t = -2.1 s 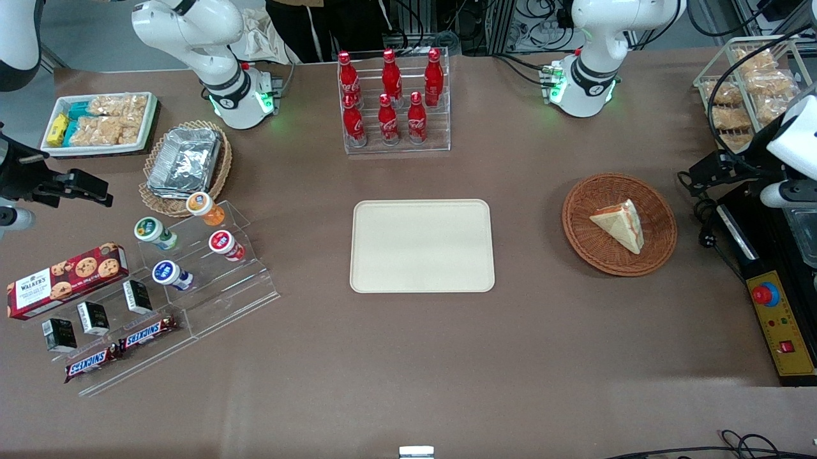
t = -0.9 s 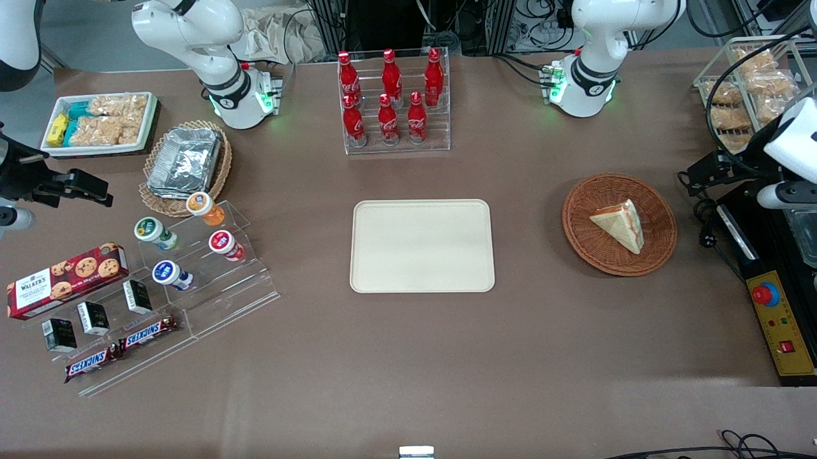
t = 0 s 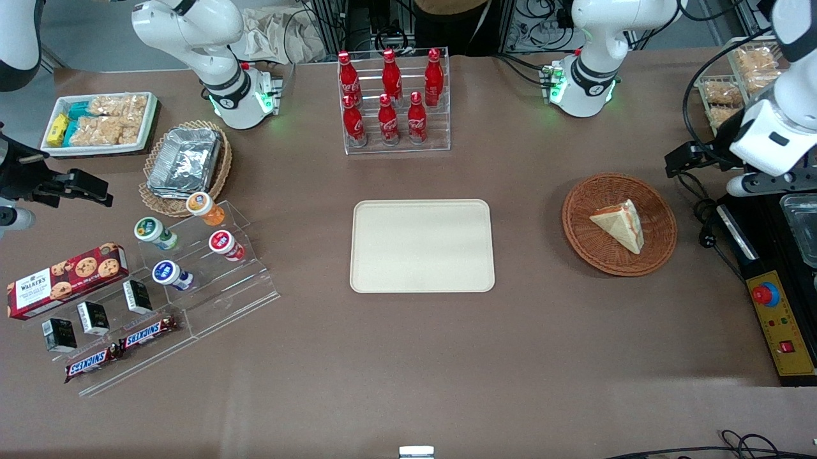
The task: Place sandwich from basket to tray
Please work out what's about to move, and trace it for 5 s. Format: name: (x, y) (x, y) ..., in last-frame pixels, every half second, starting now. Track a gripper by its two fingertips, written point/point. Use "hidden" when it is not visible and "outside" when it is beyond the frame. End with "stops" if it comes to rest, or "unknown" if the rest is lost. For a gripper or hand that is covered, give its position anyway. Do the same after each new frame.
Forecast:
triangular sandwich: (620, 224) (620, 224) (620, 224) (620, 224) (620, 224) (620, 224) (620, 224) (624, 224) (639, 215) (668, 204) (621, 211)
gripper: (668, 174)/(716, 168) (644, 178)/(681, 163) (631, 190)/(663, 172) (625, 201)/(652, 181) (618, 211)/(639, 187) (612, 221)/(632, 198) (609, 227)/(624, 205) (615, 223)/(622, 212) (631, 208)/(639, 199) (660, 193)/(672, 185) (622, 188)/(638, 185)

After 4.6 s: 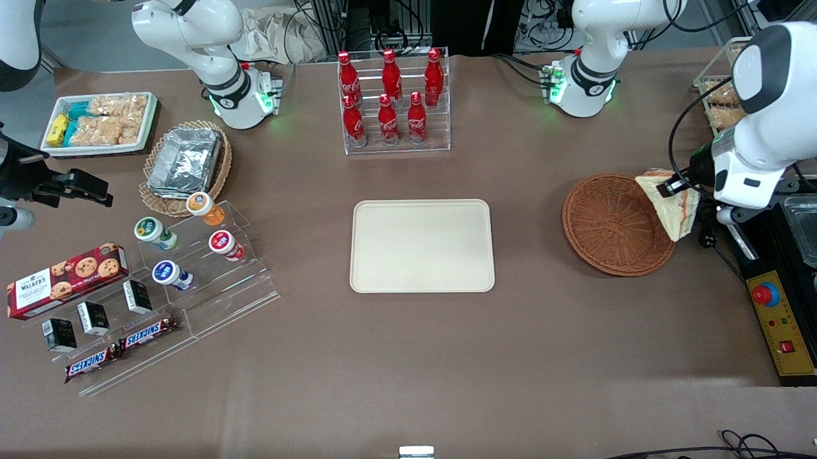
triangular sandwich: (671, 203) (615, 213) (558, 222) (517, 231) (501, 238) (484, 245) (476, 246) stops
gripper: (661, 191)/(674, 184) (614, 187)/(630, 184) (548, 195)/(565, 193) (498, 215)/(513, 213) (476, 230)/(490, 228) (476, 234)/(489, 232) (466, 231)/(488, 229) (462, 236)/(496, 232) (494, 231)/(532, 227) (561, 225)/(605, 224) (593, 218)/(639, 217)

